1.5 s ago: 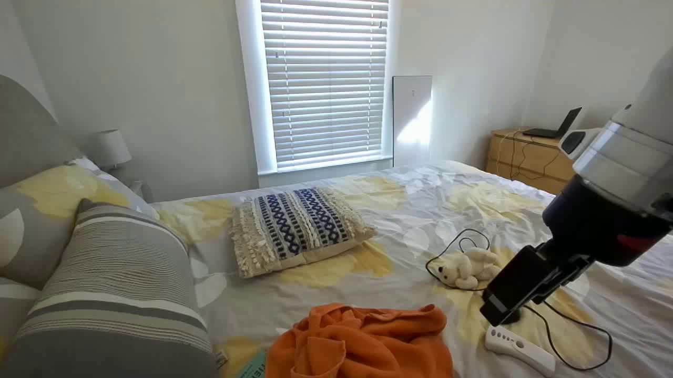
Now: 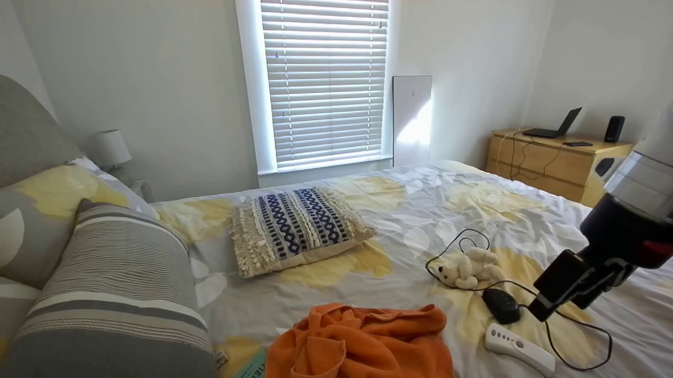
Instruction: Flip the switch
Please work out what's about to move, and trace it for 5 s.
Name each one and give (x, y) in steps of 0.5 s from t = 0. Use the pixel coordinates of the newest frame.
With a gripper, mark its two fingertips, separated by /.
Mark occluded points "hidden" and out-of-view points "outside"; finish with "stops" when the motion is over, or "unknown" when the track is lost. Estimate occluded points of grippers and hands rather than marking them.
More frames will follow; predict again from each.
gripper: (573, 304)/(537, 316) (594, 314)/(560, 324) (584, 320)/(551, 323) (572, 328)/(538, 329) (571, 328)/(537, 329) (554, 337)/(531, 338) (533, 341)/(530, 341) (532, 344)/(532, 344) (529, 346)/(528, 346) (525, 347)/(525, 347) (521, 347)/(521, 347)

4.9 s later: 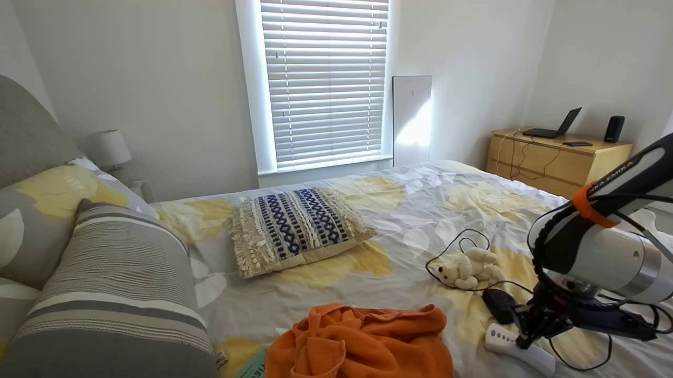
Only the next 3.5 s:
gripper: (521, 346)/(521, 346) (521, 348)/(520, 348) (523, 350)/(522, 350) (519, 346)/(519, 346) (520, 341)/(519, 341) (540, 339)/(529, 338) (543, 275)/(514, 282) (555, 246)/(521, 259)

